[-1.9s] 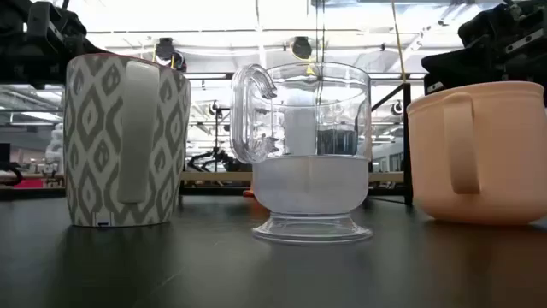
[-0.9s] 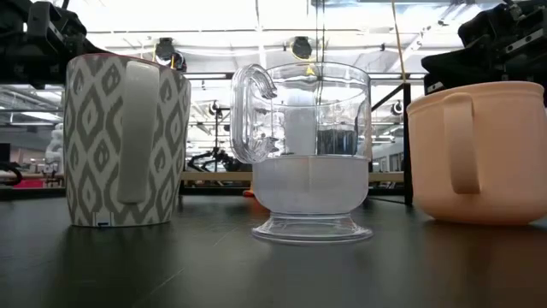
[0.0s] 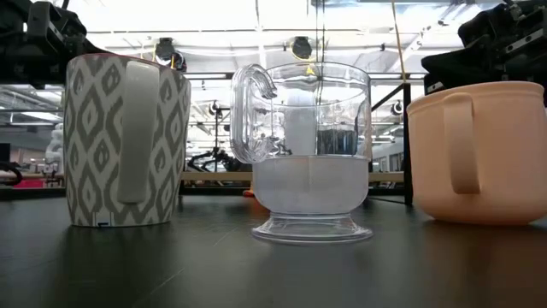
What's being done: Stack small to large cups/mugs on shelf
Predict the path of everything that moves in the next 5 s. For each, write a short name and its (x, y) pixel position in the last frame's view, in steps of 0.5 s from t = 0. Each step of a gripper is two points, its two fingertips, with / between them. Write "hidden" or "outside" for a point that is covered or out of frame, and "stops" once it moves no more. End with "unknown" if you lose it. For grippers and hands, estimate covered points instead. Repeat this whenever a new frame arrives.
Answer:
left gripper: (125, 63)/(109, 96) (125, 63)/(109, 96) (129, 62)/(111, 95) (133, 60)/(113, 94) (137, 58)/(115, 92) (117, 23)/(104, 65) (115, 8)/(101, 55) (119, 12)/(103, 56) stops
right gripper: (422, 62)/(427, 96) (422, 62)/(427, 96) (422, 57)/(427, 95) (422, 53)/(427, 95) (422, 49)/(426, 94) (423, 15)/(425, 73) (397, 0)/(400, 44) (363, 0)/(370, 27) (342, 0)/(351, 17) (308, 0)/(319, 11) (276, 0)/(294, 8)

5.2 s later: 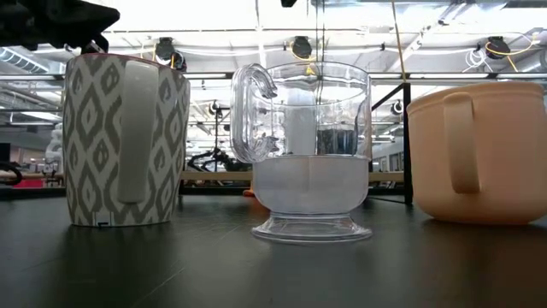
left gripper: (120, 15)/(103, 55) (119, 20)/(104, 55) (119, 23)/(104, 56) (119, 25)/(104, 56) (119, 25)/(104, 57) (118, 27)/(104, 58) (117, 28)/(104, 58) stops
right gripper: (267, 0)/(287, 7) (246, 0)/(276, 21) (225, 0)/(263, 42) (220, 0)/(259, 43) (224, 0)/(258, 42) (230, 0)/(259, 39) (225, 0)/(255, 40) (228, 0)/(259, 29) (268, 0)/(290, 12) (320, 0)/(337, 30) (372, 0)/(385, 48)

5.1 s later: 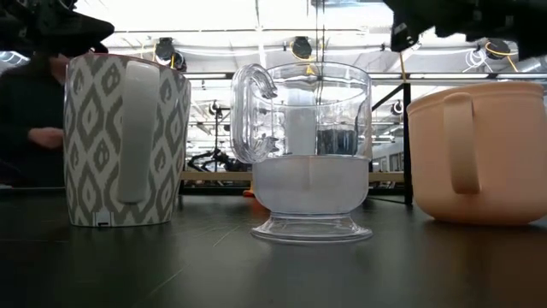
grey and white patterned mug: (127, 140) (127, 140) (127, 140) (127, 140) (127, 140) (127, 140) (127, 140) (127, 140) (127, 140) (124, 137) (121, 127)
left gripper: (114, 28)/(103, 58) (110, 32)/(102, 60) (107, 23)/(103, 56) (112, 14)/(111, 53) (139, 12)/(127, 55) (161, 31)/(141, 65) (166, 73)/(149, 84) (157, 73)/(136, 83) (140, 75)/(118, 83) (116, 81)/(99, 83) (121, 75)/(113, 77)
right gripper: (382, 0)/(394, 51) (386, 3)/(401, 60) (385, 6)/(402, 62) (385, 8)/(402, 63) (385, 9)/(402, 64) (385, 11)/(402, 66) (385, 17)/(403, 70) (385, 19)/(403, 71) stops

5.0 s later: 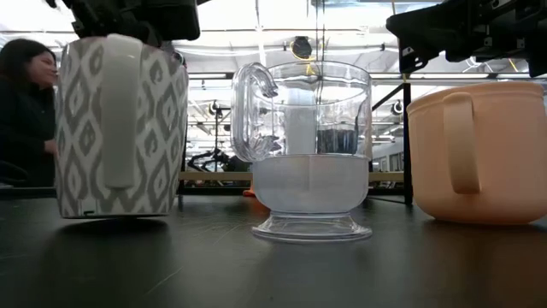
grey and white patterned mug: (121, 127) (163, 103) (179, 124) (194, 145) (197, 152) stops
left gripper: (121, 75)/(113, 77) (154, 60)/(146, 62) (172, 84)/(164, 86) (190, 108)/(182, 110) (194, 115)/(185, 117) (199, 111)/(185, 115) (211, 83)/(189, 93) (197, 26)/(166, 36) (179, 18)/(153, 24) (150, 3)/(120, 13) (127, 2)/(98, 33)
right gripper: (385, 22)/(403, 73) (385, 22)/(403, 73) (386, 26)/(403, 75) (386, 29)/(403, 77) (386, 30)/(403, 77) (386, 30)/(403, 77) (386, 30)/(403, 77) (386, 29)/(403, 77) (386, 30)/(404, 78) stops

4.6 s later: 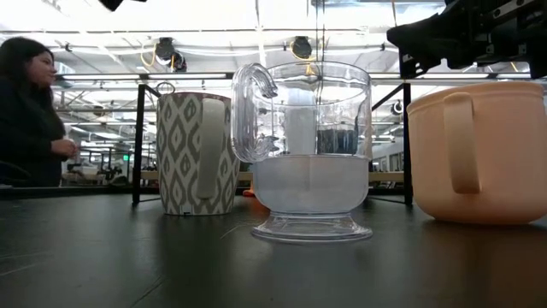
left gripper: (144, 0)/(113, 11) (123, 3)/(94, 38) (117, 33)/(89, 71) (114, 38)/(89, 78) (111, 41)/(91, 82) (109, 41)/(91, 80) (108, 47)/(91, 82) (107, 52)/(90, 85) (107, 55)/(89, 87) (106, 61)/(88, 90) (106, 64)/(88, 91)
right gripper: (386, 34)/(404, 79) (386, 34)/(404, 80) (386, 34)/(404, 80) (378, 14)/(392, 51) (366, 0)/(376, 13) (335, 0)/(348, 7) (281, 2)/(299, 23) (238, 15)/(274, 40) (223, 46)/(266, 60) (218, 78)/(253, 86) (208, 89)/(237, 102)

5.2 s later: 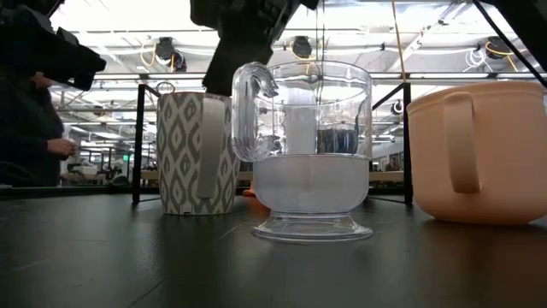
grey and white patterned mug: (198, 153) (198, 153) (200, 153) (204, 152) (207, 152) (202, 127) (227, 89) (255, 63) (273, 66) (273, 80) (257, 96)
left gripper: (106, 64)/(88, 90) (105, 67)/(87, 92) (105, 70)/(86, 93) (104, 73)/(85, 94) (104, 76)/(85, 96) (103, 76)/(85, 96) (103, 76)/(85, 96) (104, 76)/(85, 95) (106, 78)/(86, 96) (111, 84)/(86, 99) (111, 88)/(86, 100)
right gripper: (203, 89)/(231, 104) (205, 99)/(230, 112) (209, 105)/(229, 115) (215, 110)/(230, 117) (221, 114)/(231, 118) (221, 93)/(229, 96) (246, 56)/(254, 59) (278, 34)/(285, 38) (299, 44)/(306, 48) (298, 63)/(305, 68) (281, 79)/(287, 84)

